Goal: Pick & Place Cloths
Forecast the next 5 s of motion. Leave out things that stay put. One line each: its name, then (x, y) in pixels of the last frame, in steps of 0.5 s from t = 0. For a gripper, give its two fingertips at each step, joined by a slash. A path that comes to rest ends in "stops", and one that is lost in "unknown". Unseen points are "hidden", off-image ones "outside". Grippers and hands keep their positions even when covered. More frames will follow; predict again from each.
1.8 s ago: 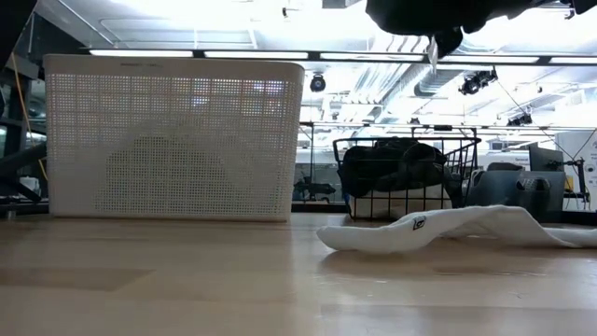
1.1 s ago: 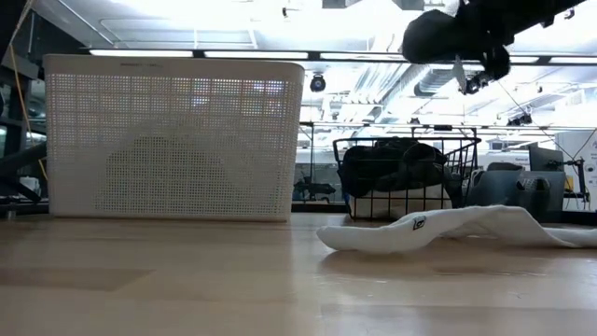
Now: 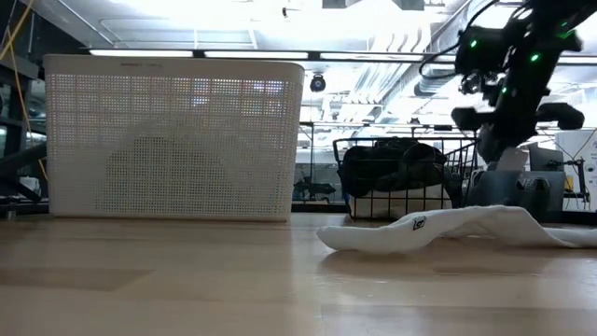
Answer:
dark cloth with white tag: (499, 149) (487, 188) (483, 189) (479, 188) (477, 189) (476, 190) stops
black wire basket of clothes: (407, 178) (413, 177) (413, 178) (411, 178) (410, 178) (410, 178) (410, 178) (412, 176) (416, 168) (412, 178) (412, 178)
robot's right gripper: (497, 157)/(497, 157) (489, 186)/(489, 186) (473, 186)/(484, 187) (456, 160)/(484, 168) (466, 152)/(485, 157) (464, 157)/(464, 157) (455, 149)/(455, 149) (460, 177)/(460, 177) (482, 184)/(482, 184) (464, 165)/(464, 165) (454, 165)/(454, 165)

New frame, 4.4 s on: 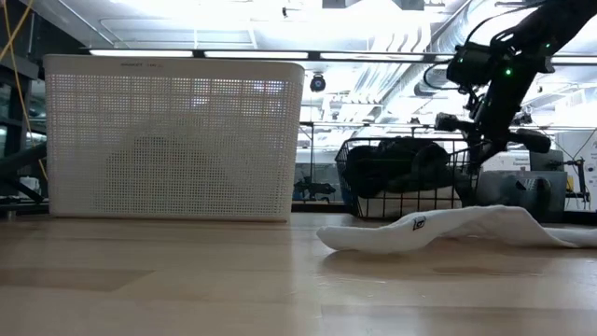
robot's right gripper: (468, 171)/(468, 171) (454, 164)/(454, 164) (450, 163)/(450, 163) (447, 179)/(447, 179) (453, 173)/(453, 173) (481, 186)/(481, 186) (493, 181)/(493, 181) (457, 148)/(457, 148) (445, 152)/(445, 152) stops

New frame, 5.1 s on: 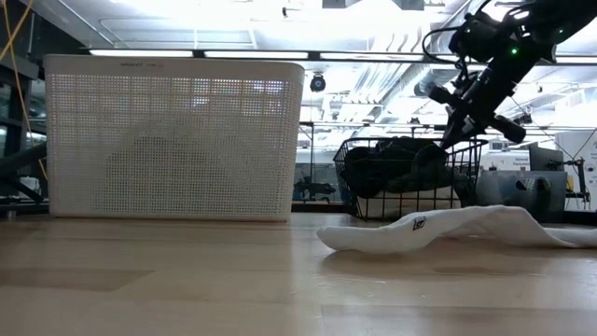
black wire basket of clothes: (410, 178) (410, 178) (393, 178) (372, 178) stops
robot's right gripper: (440, 148)/(440, 148) (454, 153)/(454, 153) (445, 154)/(445, 154) (432, 155)/(432, 155) (457, 176)/(457, 176) (480, 197)/(480, 197) (484, 200)/(484, 200) (479, 176)/(486, 177) (454, 128)/(467, 142) (496, 98)/(510, 118) (500, 87)/(519, 113)

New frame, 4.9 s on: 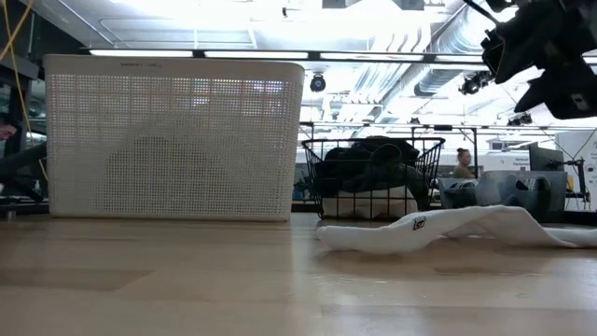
white sock with black logo: (462, 230) (462, 230) (462, 230) (462, 230) (462, 230) (478, 232) (496, 234) (532, 197) (528, 159) (507, 135) (492, 124)
robot's right gripper: (501, 83)/(519, 108) (502, 119)/(528, 145) (505, 179)/(525, 186) (461, 193)/(481, 201) (439, 199)/(488, 216) (488, 254)/(534, 262) (547, 266)/(549, 266) (535, 155)/(535, 155) (512, 115)/(512, 115) (483, 76)/(483, 76) (476, 95)/(476, 95)

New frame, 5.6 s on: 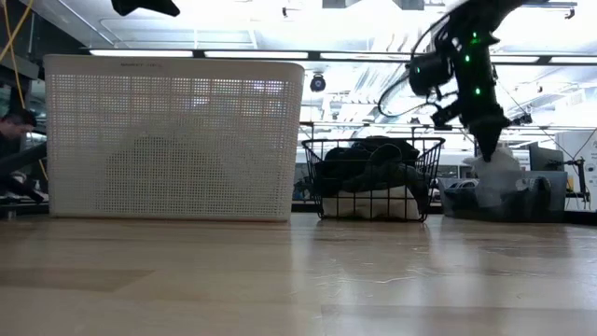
white sock with black logo: (497, 170) (504, 188) stops
robot's left gripper: outside outside outside outside outside outside outside outside outside (65, 3)/outside (57, 10)/outside
robot's right gripper: (490, 156)/(490, 156) (505, 190)/(505, 190) (508, 199)/(508, 199) (500, 179)/(497, 174) (489, 152)/(493, 147) (472, 75)/(468, 97) (486, 24)/(475, 58) outside/(471, 35) (458, 2)/(444, 43) outside/(422, 37) outside/(403, 26)

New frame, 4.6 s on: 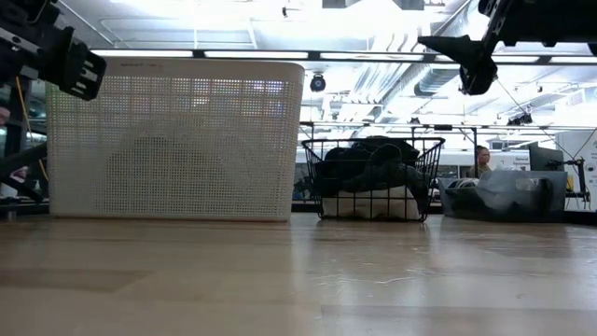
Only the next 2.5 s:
robot's right gripper: outside/(418, 36) outside/(412, 30) (465, 7)/(441, 56) (502, 36)/(473, 82) (528, 36)/(488, 81) (532, 36)/(490, 81)

